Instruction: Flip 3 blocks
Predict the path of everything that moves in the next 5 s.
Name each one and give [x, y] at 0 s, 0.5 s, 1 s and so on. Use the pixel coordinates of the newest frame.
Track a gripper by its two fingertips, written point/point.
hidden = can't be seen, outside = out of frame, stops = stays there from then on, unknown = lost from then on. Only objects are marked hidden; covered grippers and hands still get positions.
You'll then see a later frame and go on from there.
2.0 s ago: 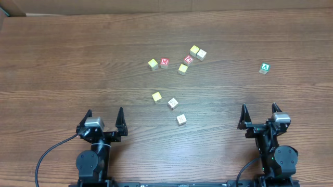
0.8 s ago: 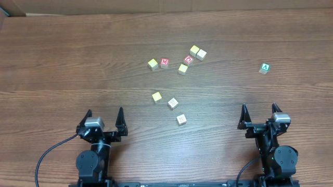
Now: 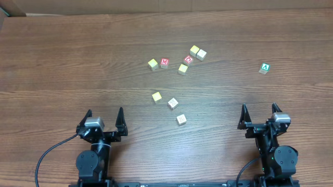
robot's left gripper: [93, 110]/[120, 109] [93, 110]/[120, 109] [93, 110]/[120, 109] [93, 110]/[120, 109] [93, 110]/[120, 109] [93, 110]/[120, 109] [95, 111]/[121, 110] [99, 105]/[125, 104] [123, 85]/[149, 90] [137, 89]/[162, 96] [135, 97]/[161, 98]
robot's right gripper: [244, 105]/[273, 104] [244, 105]/[273, 104] [244, 105]/[273, 104] [244, 105]/[273, 104] [244, 105]/[273, 104] [244, 105]/[273, 104] [243, 105]/[270, 105] [237, 111]/[262, 109] [232, 107]/[254, 112] [210, 107]/[234, 112] [208, 108]/[231, 113]

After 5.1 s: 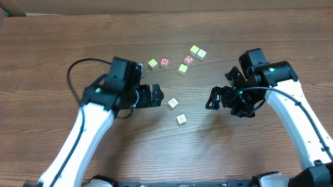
robot's left gripper: [137, 98]/[161, 96] [141, 99]/[164, 92] [125, 95]/[147, 85] [124, 96]/[147, 85] [124, 97]/[147, 86] [124, 97]/[147, 87] [124, 97]/[147, 87] stops
robot's right gripper: [207, 108]/[230, 113] [195, 108]/[218, 106] [180, 123]/[199, 117] [180, 125]/[194, 120] [176, 118]/[188, 113] [180, 120]/[189, 116] [182, 120]/[188, 118] [191, 123]/[197, 121] [204, 142]/[211, 142] [204, 143]/[210, 143] [201, 142]/[213, 142]

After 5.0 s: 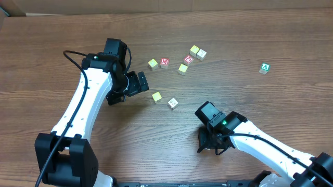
wooden block with yellow face: [157, 97] [157, 97] [157, 98] [158, 98] hidden hidden hidden hidden hidden [181, 145] [181, 145]
robot's left gripper: [123, 99]/[147, 89] [130, 98]/[151, 91] [153, 101]/[168, 92] [157, 105]/[169, 96] [155, 102]/[159, 99] [151, 101]/[155, 100] [179, 122]/[183, 123] [179, 142]/[183, 143] [178, 148]/[185, 149] [175, 144]/[187, 145] [159, 105]/[180, 107]
robot's right gripper: [201, 143]/[213, 142] [192, 111]/[212, 110] [203, 114]/[225, 114] [206, 117]/[228, 116] [206, 117]/[229, 117] [207, 117]/[229, 117] [226, 124]/[249, 125] [228, 128]/[251, 129] stops

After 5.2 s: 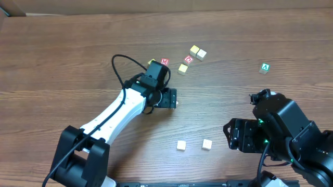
white wooden picture block: [173, 104] [173, 104] [173, 104] [170, 110] [159, 120] hidden hidden hidden hidden hidden hidden
robot's left gripper: [154, 100]/[174, 100] [164, 105]/[179, 98] [170, 105]/[176, 101] [170, 107]/[173, 106] [156, 118]/[158, 118] [160, 140]/[163, 140] [159, 142]/[162, 142] [166, 141]/[168, 141] [167, 143]/[169, 143] [171, 145]/[173, 145] [170, 145]/[173, 145]
robot's right gripper: [225, 129]/[251, 130] [220, 125]/[245, 127] stops

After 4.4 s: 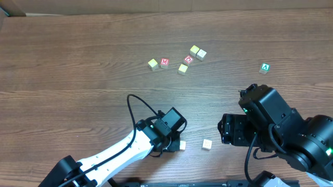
white wooden letter block: [207, 144] [207, 144] [207, 144] [207, 144] [207, 144] [207, 144] [207, 144] [205, 143] [202, 142] [198, 142] [194, 142]
robot's left gripper: [170, 144]/[173, 144] [171, 145]/[173, 145] [169, 144]/[175, 144] [169, 144]/[176, 144] [164, 132]/[173, 132] [142, 130]/[160, 129] [139, 133]/[163, 131] [140, 134]/[164, 132] stops
robot's right gripper: [220, 127]/[246, 127] [220, 127]/[246, 127] [219, 127]/[245, 128] [219, 127]/[245, 128] [224, 125]/[239, 126] [222, 142]/[222, 142] [214, 146]/[214, 146] [212, 146]/[212, 146] [208, 141]/[208, 141] [204, 141]/[204, 141] [199, 142]/[200, 142]

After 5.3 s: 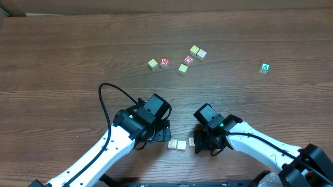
robot's left gripper: [141, 134]/[165, 132] [141, 134]/[166, 132] [141, 134]/[166, 132] [141, 133]/[166, 132] [141, 134]/[166, 132] [141, 134]/[166, 132] [142, 134]/[165, 132] [153, 135]/[153, 135] [158, 140]/[158, 140] [161, 142]/[161, 142] [164, 142]/[164, 142]
robot's right gripper: [199, 145]/[199, 145] [196, 145]/[196, 145] [193, 130]/[193, 130] [192, 130]/[192, 130] [191, 134]/[191, 134] [187, 138]/[187, 138] [192, 129]/[192, 129] [209, 133]/[209, 133] [202, 142]/[202, 142] [199, 148]/[199, 148] [196, 148]/[196, 148]

